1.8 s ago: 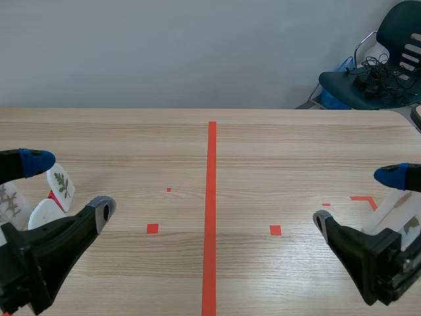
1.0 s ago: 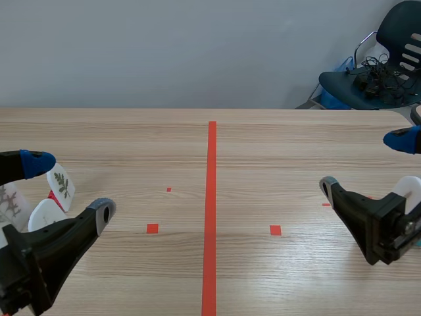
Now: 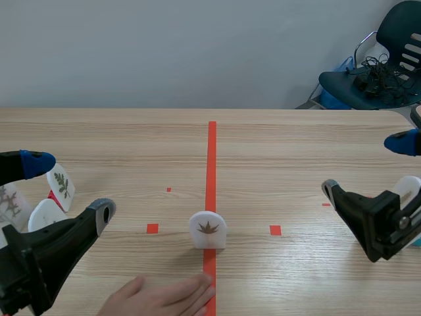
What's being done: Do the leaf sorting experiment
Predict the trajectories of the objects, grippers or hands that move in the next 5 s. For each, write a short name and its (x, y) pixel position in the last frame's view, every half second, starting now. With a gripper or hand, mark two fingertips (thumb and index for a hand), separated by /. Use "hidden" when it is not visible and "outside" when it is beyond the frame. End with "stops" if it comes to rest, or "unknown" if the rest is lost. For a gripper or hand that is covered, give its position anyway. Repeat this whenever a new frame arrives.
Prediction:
white card with maple leaf: (208, 230) (208, 230) (206, 233) (219, 225) (299, 233) (358, 235) (368, 234) (368, 234) (368, 234) hidden hidden
white card with ginkgo leaf: hidden hidden hidden hidden hidden hidden hidden hidden hidden (156, 240) (211, 205)
human hand: (142, 278)/(208, 276) outside outside outside outside outside outside outside outside (122, 253)/(195, 239) (184, 217)/(242, 216)
robot's left gripper: (53, 165)/(106, 201) (53, 165)/(106, 201) (53, 165)/(106, 201) (53, 164)/(106, 201) (53, 164)/(106, 200) (53, 164)/(106, 200) (53, 164)/(106, 200) (53, 164)/(106, 200) (55, 152)/(108, 189) (55, 152)/(108, 189) (63, 156)/(113, 196)
robot's right gripper: (333, 178)/(393, 140) (234, 199)/(279, 160) (187, 237)/(217, 211) (210, 224)/(214, 221) (304, 221)/(309, 221) (369, 223)/(375, 223) (357, 215)/(383, 217) (348, 117)/(392, 106) (299, 172)/(367, 129) (303, 177)/(371, 134) (306, 180)/(374, 136)

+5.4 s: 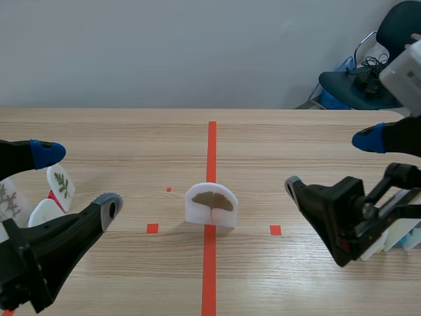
white card with maple leaf: (368, 234) hidden hidden hidden hidden hidden hidden (382, 230) stops
white card with ginkgo leaf: (211, 205) (211, 205) (211, 210) (243, 221) (296, 234) (315, 232) (335, 231) (350, 230) stops
brown fern card with yellow base: hidden hidden hidden hidden hidden hidden hidden hidden (173, 222) (212, 215) (212, 215)
human hand: outside outside outside outside outside outside outside outside (141, 244)/(202, 232) (166, 242)/(229, 240) outside
robot's left gripper: (63, 156)/(113, 196) (63, 156)/(113, 196) (63, 160)/(113, 200) (64, 161)/(113, 201) (64, 161)/(112, 205) (64, 161)/(110, 209) (64, 161)/(110, 208) (64, 161)/(110, 208) (64, 161)/(110, 209) (68, 164)/(112, 214) (115, 168)/(154, 227)
robot's right gripper: (294, 177)/(356, 141) (213, 187)/(261, 161) (196, 205)/(214, 194) (218, 177)/(223, 175) (293, 220)/(298, 219) (359, 203)/(366, 203) (356, 210)/(364, 210) (345, 181)/(385, 180) (299, 184)/(363, 167) (297, 169)/(367, 127) (297, 168)/(367, 127)

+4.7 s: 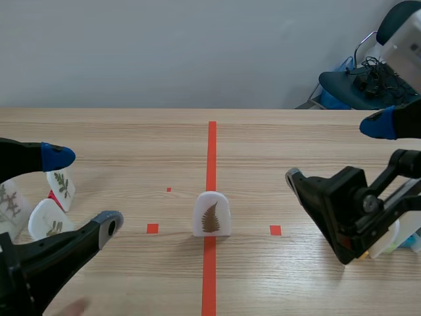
brown fern card with yellow base: (212, 215) (212, 215) (212, 215) (212, 215) (204, 219) (117, 228) (66, 226) (52, 221) stops
white card with leafy sprig: (51, 226) hidden (51, 226) (51, 226) (51, 226) (51, 226) (37, 226) (21, 228) (15, 232) (14, 233) hidden
human hand: (49, 315)/(87, 302) outside outside outside outside outside outside outside outside outside (160, 259)/(213, 242)
robot's left gripper: (71, 161)/(114, 212) (148, 188)/(187, 247) (182, 205)/(219, 243) (214, 209)/(235, 226) (226, 220)/(227, 220) (119, 216)/(120, 216) (64, 202)/(65, 202) (40, 207)/(43, 207) (18, 164)/(51, 166) (19, 109)/(85, 129) (27, 137)/(89, 160)
robot's right gripper: (297, 168)/(367, 126) (297, 168)/(367, 127) (297, 168)/(367, 127) (298, 170)/(367, 128) (298, 170)/(368, 128) (298, 170)/(368, 128) (298, 170)/(368, 128) (298, 170)/(368, 129) (298, 171)/(368, 129) (304, 161)/(378, 125) (303, 160)/(380, 123)

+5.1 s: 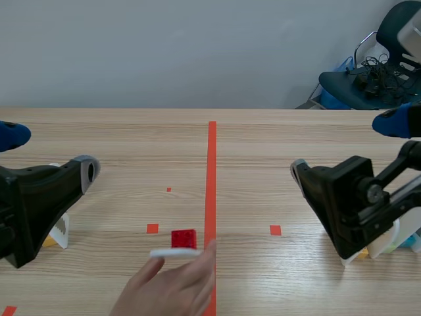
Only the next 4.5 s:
green fern card with red base: (178, 247) (216, 233) (224, 230) (224, 231) (225, 232) (225, 229) (125, 207) (80, 194) (73, 215) hidden
human hand: (160, 259)/(213, 242) (182, 264)/(236, 256) outside outside outside outside outside outside outside outside
robot's left gripper: (27, 137)/(89, 161) (29, 136)/(90, 163) (80, 169)/(132, 213) (169, 229)/(208, 272) (216, 231)/(245, 261) (221, 239)/(222, 240) (128, 214)/(129, 215) (80, 199)/(82, 199) (60, 214)/(89, 212) (50, 88)/(109, 105)
robot's right gripper: (304, 160)/(382, 123) (309, 160)/(388, 122) (310, 160)/(389, 121) (311, 160)/(390, 121) stops

